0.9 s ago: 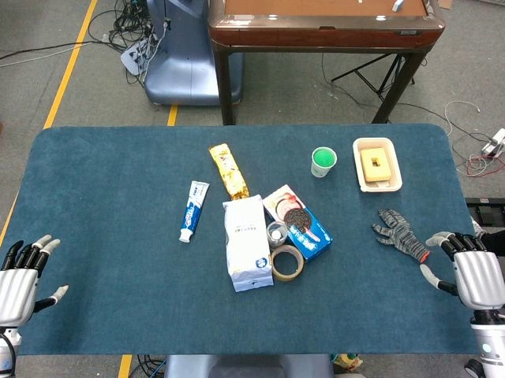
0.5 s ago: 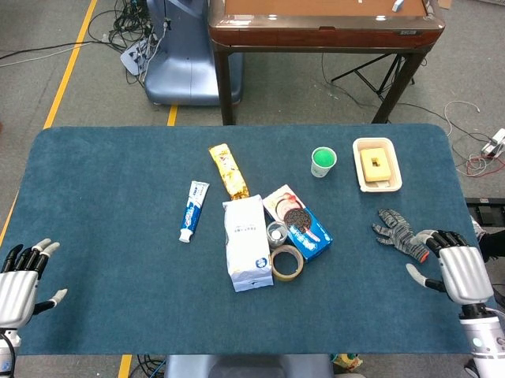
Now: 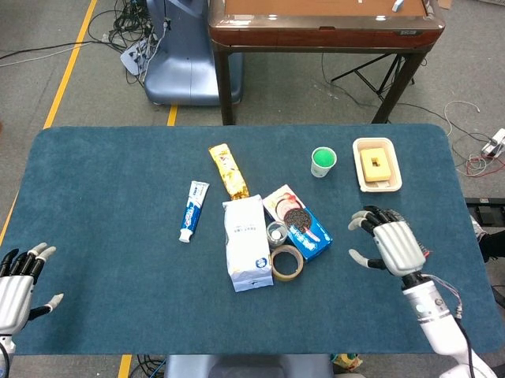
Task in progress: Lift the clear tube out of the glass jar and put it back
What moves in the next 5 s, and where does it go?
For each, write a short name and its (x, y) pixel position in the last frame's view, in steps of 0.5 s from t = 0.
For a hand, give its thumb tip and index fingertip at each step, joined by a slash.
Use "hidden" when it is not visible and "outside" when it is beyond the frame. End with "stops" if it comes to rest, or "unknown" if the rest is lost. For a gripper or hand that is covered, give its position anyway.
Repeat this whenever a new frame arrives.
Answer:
clear tube with white cap: (276, 235) (276, 235) (276, 235) (276, 235) (276, 235) (276, 232) (278, 226) (298, 210) (331, 202) stops
left robot hand: (62, 295)/(55, 248) (62, 297)/(55, 249) (62, 296)/(55, 249) (60, 296)/(52, 249) (58, 296)/(50, 250) (58, 296)/(49, 249) (58, 295)/(49, 249) (64, 291)/(57, 245) (73, 290)/(66, 243) stops
right robot hand: (350, 250)/(350, 228) (301, 243)/(301, 228) (283, 242)/(282, 226) (276, 242)/(274, 228) (272, 241)/(269, 230) (273, 237)/(271, 225) (277, 232)/(275, 214) (299, 217)/(297, 202) (329, 208)/(328, 196) stops

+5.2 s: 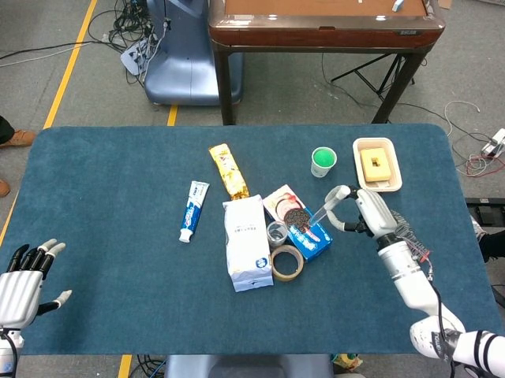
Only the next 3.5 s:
clear tube with white cap: (328, 206) (329, 205) (326, 206) (304, 208) (291, 212) (286, 219) (286, 228) (286, 228)
right robot hand: (327, 210)/(326, 200) (330, 208)/(327, 198) (326, 210)/(324, 200) (306, 212)/(302, 201) (292, 217)/(289, 205) (283, 227)/(282, 210) (285, 237)/(279, 200) (348, 239)/(351, 196)

